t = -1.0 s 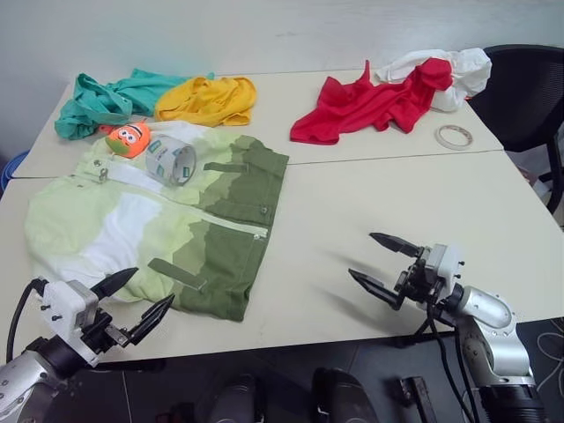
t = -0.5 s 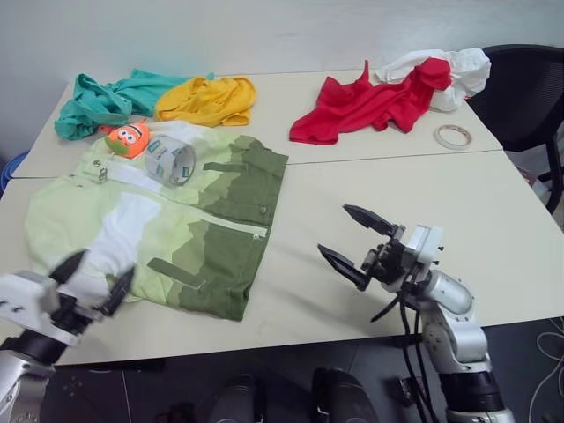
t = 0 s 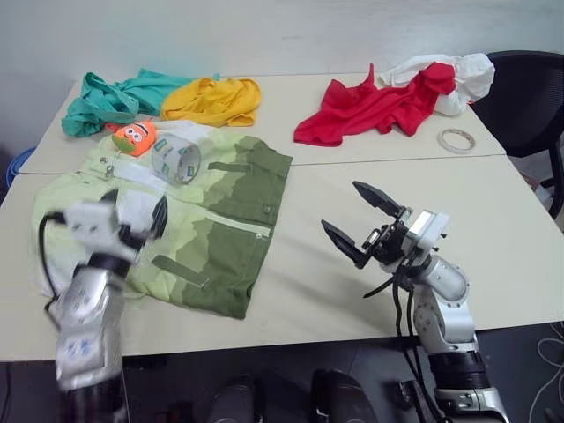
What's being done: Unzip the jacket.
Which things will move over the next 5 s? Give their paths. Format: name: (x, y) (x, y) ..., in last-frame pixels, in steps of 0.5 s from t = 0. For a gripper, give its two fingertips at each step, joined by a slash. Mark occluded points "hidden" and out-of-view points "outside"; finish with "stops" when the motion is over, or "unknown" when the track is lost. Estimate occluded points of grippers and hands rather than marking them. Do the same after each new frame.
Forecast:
green and white jacket: (162, 219) (155, 221) (154, 221) (146, 223) (169, 217) (162, 219) (150, 222) (141, 225) (169, 229) (238, 239) (269, 251)
wide clear tape roll: (176, 159) (170, 160) (139, 159) (34, 171) hidden hidden (2, 288) hidden hidden (6, 287) (11, 282)
orange plush zipper charm: (134, 138) (124, 141) (124, 140) (115, 143) (144, 135) (135, 137) (120, 140) (104, 146) (116, 157) (162, 180) (189, 191)
left gripper: (117, 188)/(165, 195) (150, 137)/(195, 142) (123, 145)/(146, 150) (22, 159)/(55, 173) outside outside (40, 248)/(39, 254) (73, 251)/(73, 256) (117, 271)/(115, 276) (201, 294)/(200, 298) (211, 297)/(214, 303)
right gripper: (352, 182)/(321, 219) (357, 188)/(325, 224) (363, 192)/(329, 227) (347, 193)/(318, 232) (324, 209)/(306, 255) (298, 238)/(290, 287) (263, 258)/(265, 305) (234, 266)/(238, 294) (287, 256)/(290, 261) (390, 264)/(393, 267) (442, 283)/(440, 292)

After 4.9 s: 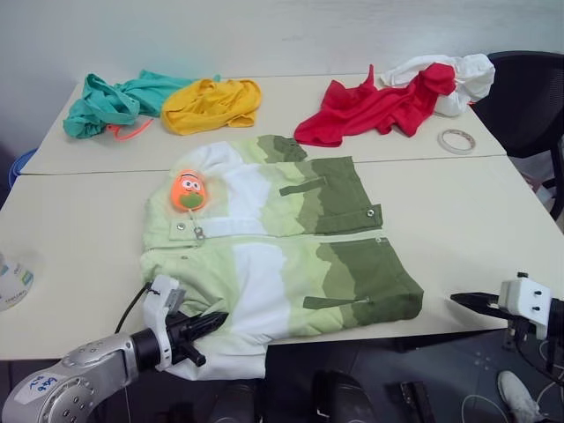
green and white jacket: (269, 251) (268, 251) (264, 253) (266, 253) (273, 252) (279, 253) stops
orange plush zipper charm: (189, 191) (191, 189) (193, 188) (208, 185) (244, 188) (273, 231) (290, 255) (293, 246) (323, 236) (417, 215) (511, 194)
left gripper: (228, 313)/(227, 317) (144, 232)/(162, 244) (170, 188)/(180, 196) (217, 179)/(217, 183) (235, 174)/(237, 185) (243, 197)/(250, 225) (227, 214)/(239, 253) (226, 229)/(238, 265) (225, 237)/(237, 272) (221, 237)/(235, 270) (218, 237)/(234, 269)
right gripper: (450, 296)/(451, 299) (410, 229)/(396, 263) (382, 204)/(363, 247) (379, 212)/(357, 251) (386, 218)/(362, 257) (373, 220)/(354, 261) (345, 218)/(333, 258) (320, 228)/(312, 256) (335, 231)/(326, 249) (426, 213)/(418, 227) (517, 196)/(510, 205)

